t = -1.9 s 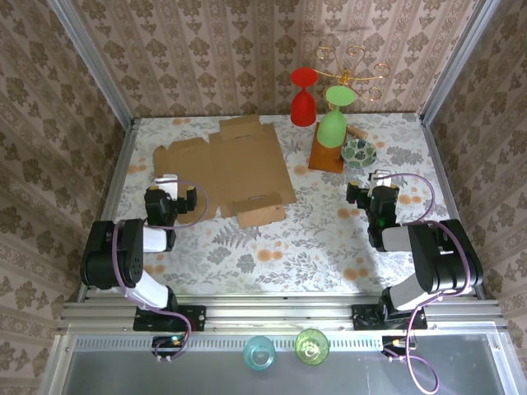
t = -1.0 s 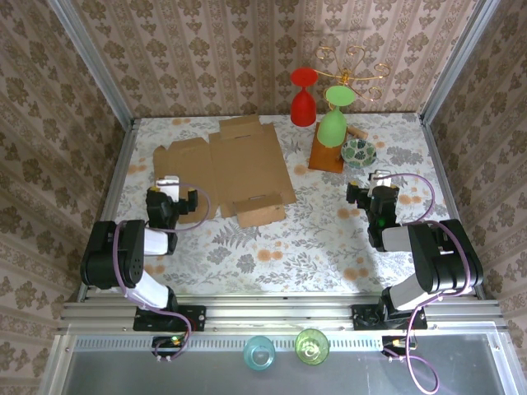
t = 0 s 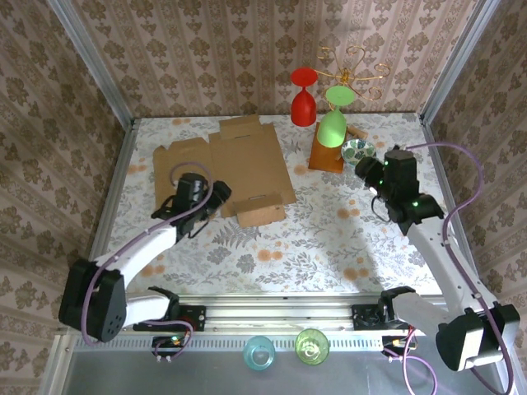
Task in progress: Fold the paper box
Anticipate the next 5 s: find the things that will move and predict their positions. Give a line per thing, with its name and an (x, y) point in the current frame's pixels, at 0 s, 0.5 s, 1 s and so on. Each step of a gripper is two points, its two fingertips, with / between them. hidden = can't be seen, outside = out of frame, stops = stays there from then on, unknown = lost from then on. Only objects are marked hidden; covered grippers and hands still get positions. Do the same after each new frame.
brown cardboard box: (228, 172) (228, 172) (229, 170) (226, 172) (221, 176) (227, 183) (233, 190) (232, 198) (234, 197) (248, 163) (256, 151)
green plastic wine glass: (334, 118) (334, 118) (334, 118) (334, 118) (334, 118) (330, 115) (326, 112) (322, 119) (323, 118) stops
robot's left gripper: (212, 202)/(225, 189) (235, 214)/(243, 204) (243, 205)/(243, 205) (235, 194)/(235, 194) (227, 201)/(227, 201) (223, 208)/(225, 205) (194, 194)/(200, 183) (196, 195)/(201, 185) (195, 197)/(201, 187) (190, 205)/(197, 195) (224, 201)/(231, 193)
robot's right gripper: (363, 163)/(376, 172) (335, 191)/(345, 201) (328, 192)/(337, 202) (298, 184)/(309, 197) (281, 170)/(288, 184) (278, 171)/(278, 171) (282, 165)/(283, 165) (289, 175)/(289, 175) (289, 175)/(289, 176) (285, 155)/(285, 155) (258, 133)/(258, 134)

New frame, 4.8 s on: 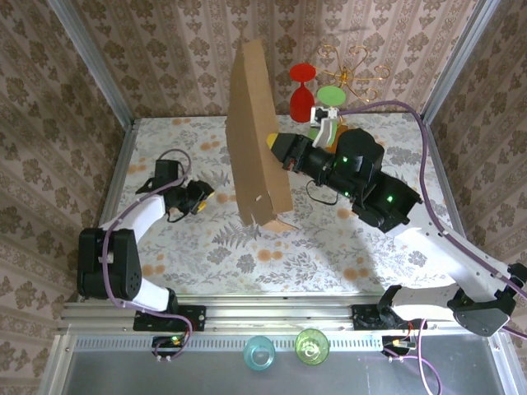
brown cardboard box: (256, 142) (256, 164) (255, 183) (252, 193) (251, 193) (250, 192) (250, 192) (250, 192) (251, 192) (253, 194) (256, 198)
robot's left gripper: (206, 202)/(212, 193) (221, 200)/(226, 192) (184, 198)/(188, 190) (192, 208)/(195, 202) (203, 208)/(208, 198) (216, 201)/(217, 186) (215, 194)/(215, 183) (213, 201)/(213, 187) (217, 188)/(217, 187) (200, 192)/(200, 192) (200, 197)/(200, 197)
robot's right gripper: (270, 138)/(270, 138) (237, 139)/(238, 139) (233, 153)/(234, 154) (246, 166)/(246, 167) (246, 166)/(246, 167) (243, 163)/(243, 164) (243, 164)/(243, 164) (245, 162)/(245, 163) (245, 162)/(245, 163) (261, 158)/(263, 173) (241, 154)/(245, 167)

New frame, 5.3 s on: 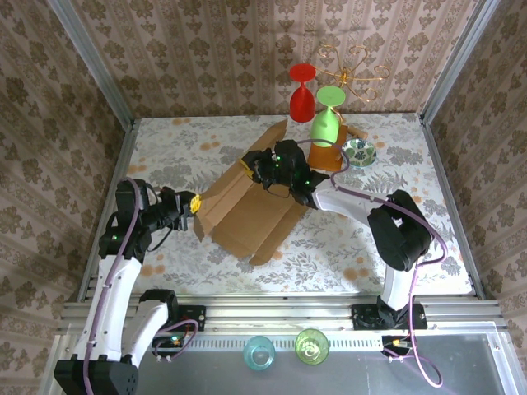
brown cardboard box: (257, 198) (254, 202) (283, 214) (298, 212) (301, 211) (302, 211) (302, 211) (307, 206) stops
robot's left gripper: (199, 197)/(199, 197) (186, 196)/(185, 181) (188, 175)/(190, 163) (230, 170)/(236, 160) (243, 173)/(251, 164) (258, 176)/(264, 169) (256, 167)/(262, 161) (199, 193)/(199, 192) (242, 198)/(242, 197) (250, 190)/(250, 187) (254, 200)/(257, 196)
robot's right gripper: (242, 159)/(244, 164) (255, 171)/(256, 172) (287, 167)/(287, 168) (305, 168)/(305, 169) (308, 168)/(308, 168) (308, 167)/(308, 168) (310, 166)/(310, 167) (318, 158)/(318, 159) stops

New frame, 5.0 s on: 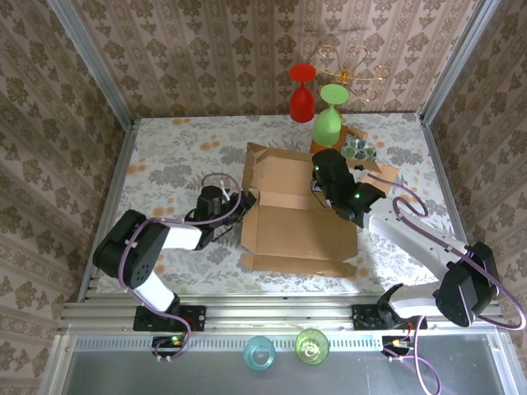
brown cardboard box: (306, 209) (308, 219) (308, 213) (307, 213) (309, 217) (313, 218) (321, 227) (321, 219) (321, 216) stops
robot's left gripper: (254, 201)/(257, 197) (247, 215)/(255, 211) (220, 216)/(228, 210) (211, 194)/(216, 191) (236, 192)/(242, 193) (244, 200)/(250, 202) (252, 208)/(258, 211) (249, 200)/(258, 204) (250, 196)/(259, 201) (252, 200)/(261, 205) (257, 208)/(266, 213)
robot's right gripper: (320, 159)/(320, 159) (314, 167)/(314, 167) (307, 159)/(307, 160) (307, 167)/(307, 167) (310, 173)/(310, 174) (311, 173)/(311, 173) (312, 175)/(312, 175) (314, 169)/(314, 169) stops

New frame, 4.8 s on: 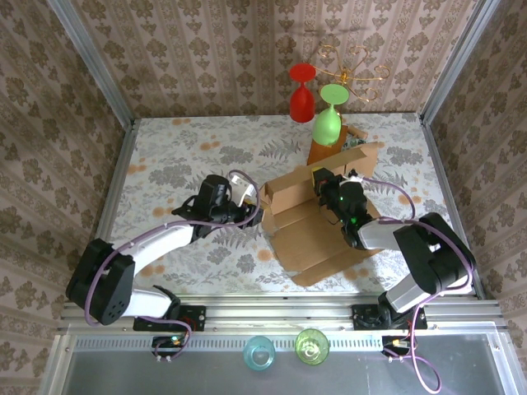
brown cardboard box: (322, 214) (322, 214) (322, 214) (321, 211) (319, 210) (311, 211) (302, 211) (295, 212) stops
robot's left gripper: (255, 206)/(264, 211) (262, 208)/(271, 213) (265, 207)/(275, 212) (266, 204)/(277, 208) (265, 196)/(274, 199) (264, 192)/(265, 192) (251, 190)/(252, 190) (242, 185)/(243, 186) stops
robot's right gripper: (314, 169)/(314, 169) (313, 168)/(313, 168) (313, 167)/(313, 167) (312, 167)/(312, 167) (312, 166)/(311, 167) (311, 166)/(311, 166) (331, 160)/(331, 175) (347, 153)/(356, 165) (338, 157)/(348, 166) (334, 164)/(344, 173) (330, 161)/(336, 170)

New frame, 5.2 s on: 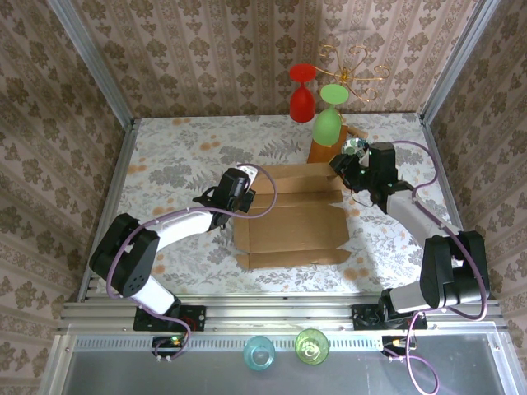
brown cardboard box: (293, 215) (289, 213) (286, 211) (288, 211) (288, 211) (287, 210) (287, 208) (274, 209) (267, 211) stops
robot's left gripper: (243, 187)/(245, 188) (243, 188)/(244, 188) (233, 177)/(234, 178) (234, 181)/(235, 181) (233, 180)/(234, 180) (233, 180)/(234, 180) (232, 180)/(233, 180) (216, 173)/(218, 174) stops
robot's right gripper: (330, 162)/(335, 170) (333, 161)/(337, 168) (353, 181)/(357, 188) (351, 197)/(353, 201) (339, 188)/(341, 191) (327, 187)/(329, 190) (324, 188)/(327, 192) (354, 167)/(360, 171) (343, 178)/(351, 179) (326, 177)/(334, 174) (323, 181)/(331, 178)

